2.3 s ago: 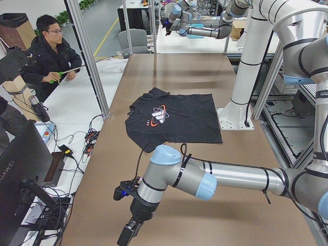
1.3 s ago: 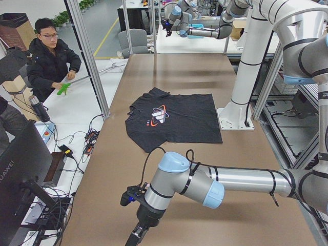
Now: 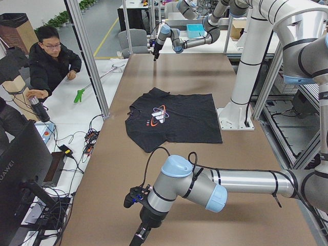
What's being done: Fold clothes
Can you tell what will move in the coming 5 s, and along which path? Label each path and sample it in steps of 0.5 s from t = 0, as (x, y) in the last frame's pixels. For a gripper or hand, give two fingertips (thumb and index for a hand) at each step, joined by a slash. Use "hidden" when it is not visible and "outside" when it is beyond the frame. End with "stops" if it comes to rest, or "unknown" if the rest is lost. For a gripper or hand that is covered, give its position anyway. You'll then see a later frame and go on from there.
dark thermos bottle: (39, 109) (46, 93) (52, 76) (56, 67) (58, 69) (59, 72) (60, 76) (61, 79) stops
silver thermos cap: (34, 99) (41, 83) (49, 66) (55, 57) (57, 60) (59, 63) (64, 65) (72, 65) (74, 68) stops
right gripper: (154, 61)/(156, 60) (154, 70)/(155, 70) (153, 80)/(155, 80) (153, 86)/(155, 86) (154, 87)/(156, 87) (154, 88)/(155, 88) (153, 88)/(154, 88) (152, 89)/(153, 89) (153, 94)/(154, 94) (152, 96)/(154, 96) (152, 98)/(153, 98)
hand on the left: (34, 96)/(27, 96) (42, 81)/(39, 82) (51, 66)/(52, 68) (57, 57)/(60, 60) (60, 59)/(63, 62) (62, 65)/(64, 68) (63, 74)/(65, 76) stops
hand on the right: (68, 75)/(70, 79) (64, 72)/(64, 76) (60, 68)/(59, 72) (58, 66)/(55, 71) (57, 68)/(54, 72) (57, 67)/(58, 71) (62, 64)/(67, 67) (70, 64)/(74, 67) (71, 66)/(78, 69) (68, 67)/(73, 70) (64, 67)/(67, 71)

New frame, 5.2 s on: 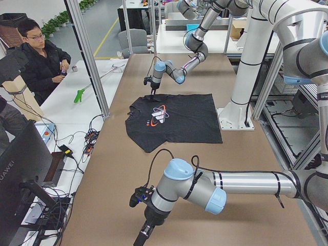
dark thermos bottle: (61, 78) (61, 78) (58, 69) (53, 57) (48, 45) (47, 42) (49, 50) (53, 62) (57, 73) (59, 77) (61, 79)
left gripper: (134, 244)/(140, 245) (135, 244)/(141, 245) (135, 223)/(140, 225) (135, 197)/(139, 199) (134, 172)/(137, 173) (139, 161)/(143, 162) (142, 156)/(145, 157) (143, 154)/(147, 155) (145, 150)/(148, 150) (150, 136)/(152, 136) (154, 127)/(156, 128)
right gripper: (151, 99)/(152, 99) (152, 101)/(154, 101) (153, 102)/(154, 102) (154, 103)/(155, 103) (155, 104)/(156, 104) (155, 105)/(157, 105) (156, 104)/(157, 104) (156, 102)/(158, 102) (157, 101)/(159, 101) (156, 97)/(158, 97) (156, 95)/(158, 95)
hand on the left: (63, 76)/(65, 77) (62, 76)/(65, 78) (57, 66)/(60, 67) (51, 54)/(55, 54) (45, 41)/(50, 41) (42, 37)/(47, 37) (46, 45)/(51, 46) (52, 58)/(56, 60) (58, 69)/(61, 72) (60, 74)/(63, 76) (61, 77)/(65, 78)

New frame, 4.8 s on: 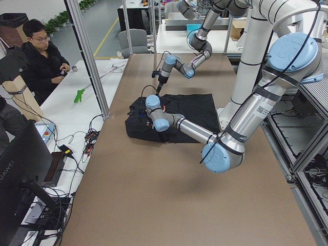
silver thermos cap: (74, 69) (74, 69) (74, 69) (74, 69) (74, 69) (73, 69) (68, 68) (64, 67) (63, 69) (61, 69) (59, 68)
left gripper: (153, 128)/(154, 129) (155, 126)/(157, 126) (158, 124)/(160, 124) (162, 123)/(166, 123) (180, 128)/(185, 128) (196, 133)/(201, 132) (202, 134)/(207, 133) (208, 135)/(213, 134) (208, 135)/(213, 134) (210, 136)/(216, 134) (213, 136)/(218, 135)
right gripper: (156, 95)/(158, 95) (157, 94)/(159, 94) (158, 92)/(160, 92) (161, 91)/(163, 91) (178, 92)/(180, 92) (194, 93)/(196, 93) (203, 95)/(205, 95) (212, 96)/(214, 96) (211, 96)/(213, 96) stops

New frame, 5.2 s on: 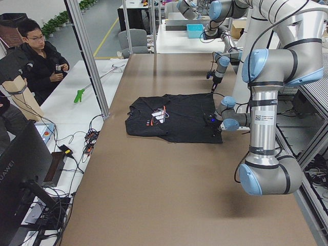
black printed T-shirt: (175, 118) (175, 118) (175, 118) (175, 118) (175, 118) (175, 118) (175, 118) (174, 118) (166, 117) (161, 116) (158, 116)
dark thermos bottle: (58, 75) (54, 83) (49, 92) (45, 100) (43, 105) stops
silver thermos cap: (58, 68) (52, 75) (46, 83) (41, 90) (38, 96) stops
left gripper: (214, 136)/(219, 135) (217, 139)/(223, 138) (221, 142)/(227, 141) (224, 144)/(229, 143) (222, 143)/(224, 143) (219, 138)/(221, 138) (216, 133)/(218, 133) (211, 129)/(212, 129) (183, 128)/(184, 128) (174, 126)/(176, 126) (164, 126)/(166, 126)
right gripper: (212, 93)/(213, 93) (212, 93)/(213, 93) (212, 93)/(213, 93) (212, 93)/(213, 93) (212, 93)/(213, 93) (210, 91)/(212, 91) (209, 89)/(210, 89) (205, 86)/(206, 86) (183, 81)/(184, 81) (172, 76)/(173, 76) (162, 75)/(163, 75)
hand on the left: (59, 74)/(63, 75) (56, 81)/(56, 85) (53, 88)/(50, 95) (49, 95)/(44, 103) (45, 96)/(47, 102) (57, 87)/(60, 91) (70, 77)/(73, 81) (82, 68)/(86, 71) stops
hand on the right: (61, 67)/(64, 70) (63, 68)/(66, 72) (65, 69)/(67, 73) (66, 70)/(69, 74) (66, 70)/(69, 74) (71, 71)/(73, 75) (76, 72)/(78, 76) (81, 72)/(83, 76) stops

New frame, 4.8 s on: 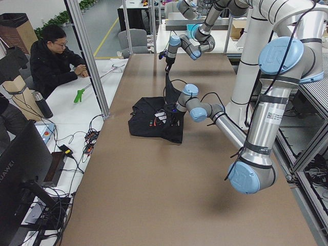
black printed T-shirt: (158, 115) (157, 116) (155, 117) (154, 117) (153, 117) (152, 117) (152, 117) (152, 116) (157, 115) (166, 112) (175, 109)
left gripper: (171, 126)/(172, 126) (157, 126)/(158, 126) (144, 127)/(146, 127) (140, 135)/(143, 134) (135, 143)/(141, 141) (134, 143)/(140, 141) (133, 139)/(139, 137) (133, 136)/(139, 134) (134, 133)/(140, 131) (135, 131)/(141, 129) (136, 129)/(142, 127)
right gripper: (167, 73)/(168, 73) (157, 78)/(158, 78) (147, 83)/(148, 83) (144, 83)/(145, 84) (140, 84)/(142, 85) (147, 86)/(149, 87) (157, 89)/(159, 90) (167, 92)/(170, 93) (179, 91)/(181, 92) (192, 88)/(194, 88) (205, 85)/(207, 85)

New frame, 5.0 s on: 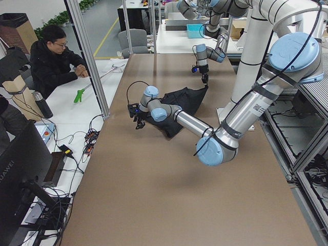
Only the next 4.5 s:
black printed T-shirt: (175, 109) (179, 109) (184, 109) (186, 109) (186, 109) (186, 109) (186, 109) (183, 112) (180, 115) (176, 118)
left gripper: (136, 129)/(142, 127) (152, 130)/(158, 128) (167, 130)/(173, 128) (172, 132)/(178, 130) (171, 134)/(178, 132) (172, 136)/(177, 134) (174, 137)/(177, 136) (165, 137)/(168, 136) (154, 136)/(156, 136) (143, 136)/(145, 136)

